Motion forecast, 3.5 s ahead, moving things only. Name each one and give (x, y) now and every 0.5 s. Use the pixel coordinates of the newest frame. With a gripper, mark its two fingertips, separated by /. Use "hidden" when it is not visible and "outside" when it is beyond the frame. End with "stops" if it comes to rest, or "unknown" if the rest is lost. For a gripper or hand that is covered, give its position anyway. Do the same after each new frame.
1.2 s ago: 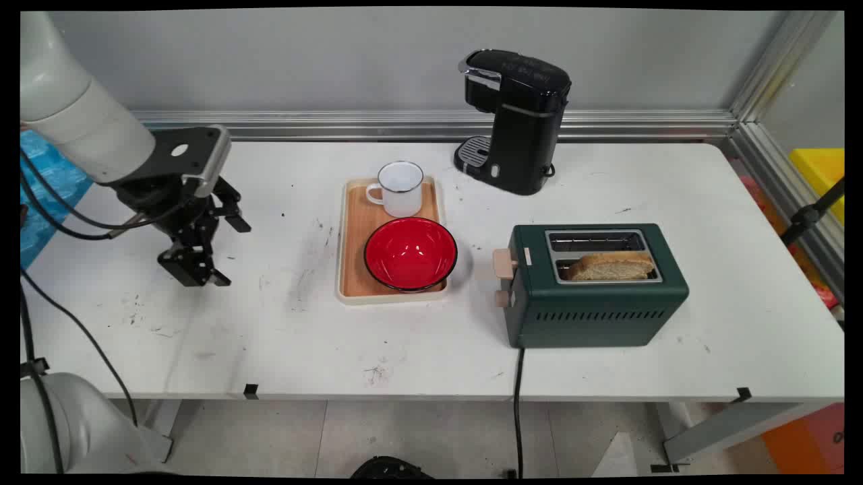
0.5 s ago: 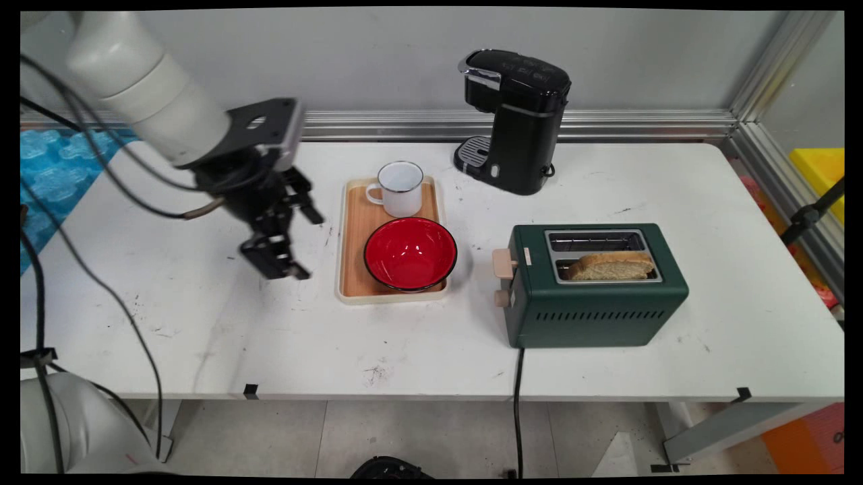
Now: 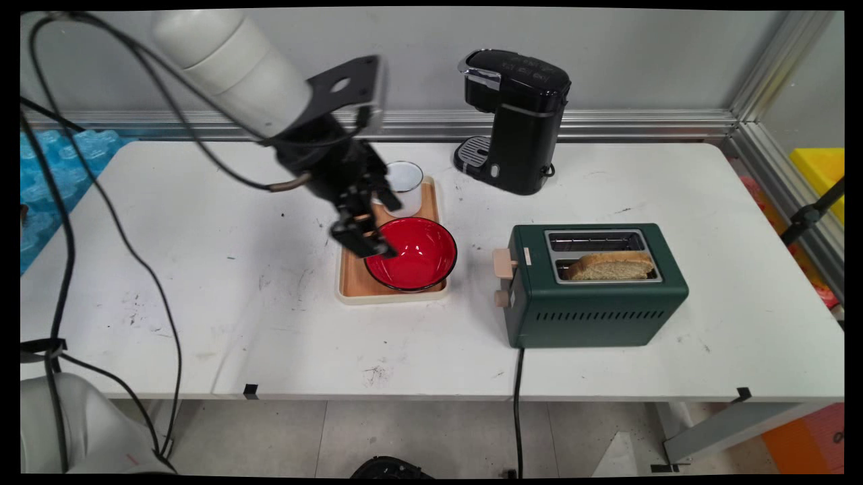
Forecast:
beige toaster lever: (503, 263) (503, 263) (503, 264) (503, 265) (503, 269) (502, 278) (501, 286) (500, 290)
black robot gripper: (396, 255)/(401, 207) (432, 255)/(436, 222) (467, 255)/(471, 236) (496, 256)/(500, 249) (501, 263)/(504, 257) (504, 271)/(508, 264) (503, 280)/(508, 273) (498, 284)/(502, 278)

